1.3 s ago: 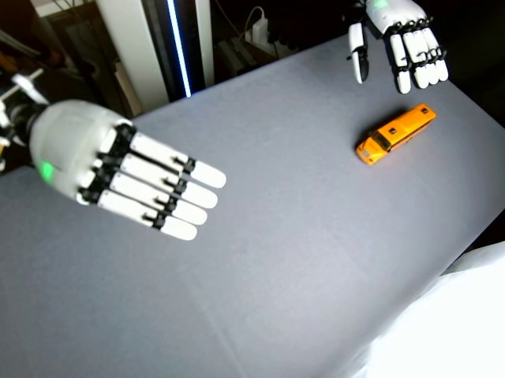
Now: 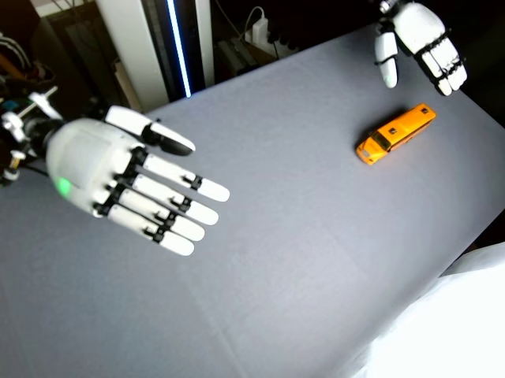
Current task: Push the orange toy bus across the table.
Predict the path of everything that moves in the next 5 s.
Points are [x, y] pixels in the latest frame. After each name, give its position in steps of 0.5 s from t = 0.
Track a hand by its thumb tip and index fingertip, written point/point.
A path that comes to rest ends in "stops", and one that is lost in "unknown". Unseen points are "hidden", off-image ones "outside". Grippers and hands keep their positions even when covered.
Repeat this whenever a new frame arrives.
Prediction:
orange toy bus: [396, 134] [395, 134] [394, 135] [389, 139] [365, 154] [338, 172] [305, 193] [275, 212] [249, 230] [226, 245] [215, 252]
left robot hand: [192, 149]/[226, 195] [193, 150]/[228, 196] [195, 151]/[229, 197] [196, 152]/[230, 198] [196, 151]/[229, 198] [194, 146]/[228, 191] [191, 132]/[227, 176] [191, 103]/[231, 138] [195, 52]/[243, 66] [199, 11]/[252, 9] [197, 8]/[251, 5]
right robot hand: [391, 85]/[447, 93] [387, 90]/[440, 99] [383, 96]/[434, 105] [376, 101]/[424, 112] [359, 106]/[403, 124] [351, 99]/[397, 120] [358, 74]/[414, 92] [364, 53]/[426, 65] [367, 38]/[431, 40] [371, 26]/[435, 18] [375, 23]/[434, 10]

